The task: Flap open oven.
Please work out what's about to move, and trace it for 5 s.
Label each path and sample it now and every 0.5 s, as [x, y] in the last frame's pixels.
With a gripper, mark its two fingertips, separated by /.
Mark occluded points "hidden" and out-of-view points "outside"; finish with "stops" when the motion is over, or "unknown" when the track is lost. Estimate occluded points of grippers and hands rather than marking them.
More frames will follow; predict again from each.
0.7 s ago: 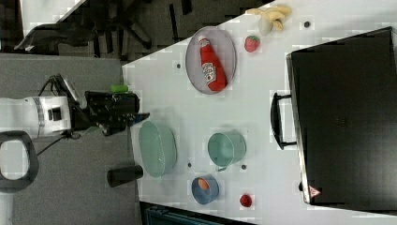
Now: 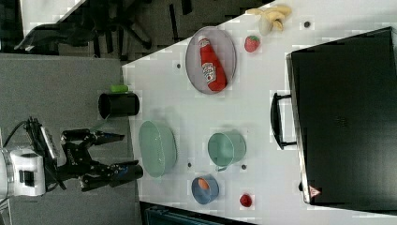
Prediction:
oven door with black handle: [294, 119] [294, 119] [294, 119] [294, 119] [294, 119] [294, 119] [293, 119] [291, 119] [284, 118] [280, 117] [280, 117]
black robot gripper: [124, 137]/[138, 163] [161, 139]/[172, 158] [199, 141]/[206, 153] [236, 143]/[241, 149] [265, 131]/[272, 134] [278, 129]/[285, 130] [284, 128]/[291, 127] [281, 126]/[286, 125] [269, 123]/[274, 123] [254, 118]/[259, 119] [234, 110]/[238, 112]

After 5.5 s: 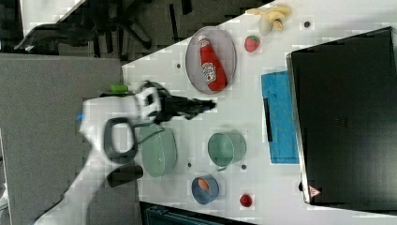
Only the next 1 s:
black robot gripper: [212, 102]/[216, 105] [187, 117]/[190, 122] [162, 132]/[165, 138]

